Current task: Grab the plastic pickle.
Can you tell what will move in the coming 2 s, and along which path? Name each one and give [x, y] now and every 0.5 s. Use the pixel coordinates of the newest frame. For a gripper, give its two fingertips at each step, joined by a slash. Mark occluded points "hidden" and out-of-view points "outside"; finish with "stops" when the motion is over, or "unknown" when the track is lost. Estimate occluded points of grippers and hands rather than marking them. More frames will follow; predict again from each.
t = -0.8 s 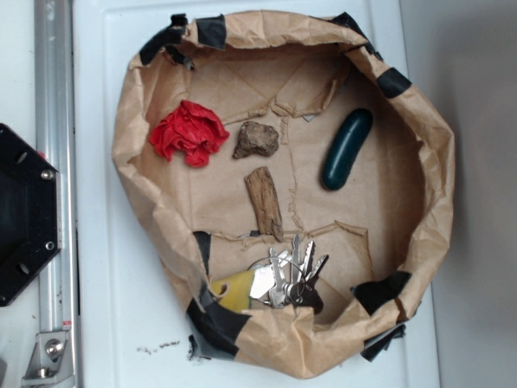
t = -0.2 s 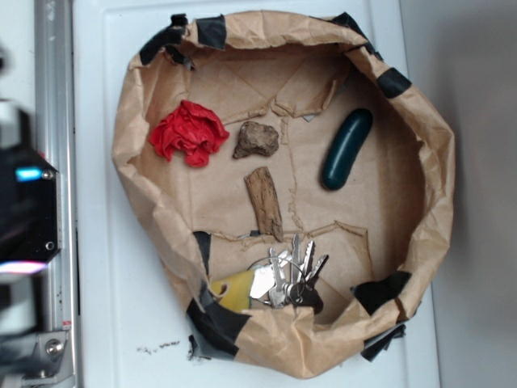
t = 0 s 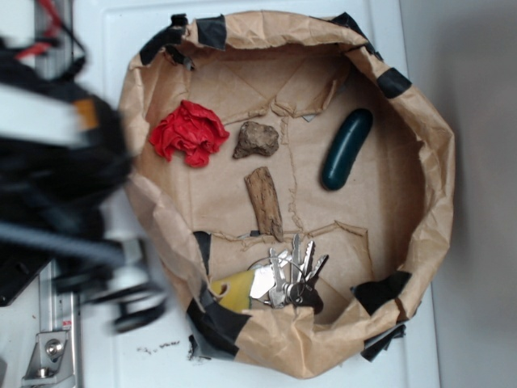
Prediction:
black robot gripper: [53, 214]/[109, 222] [184, 171]/[238, 169] [287, 145]/[338, 137] [319, 145]/[363, 145] [315, 153]/[349, 160]

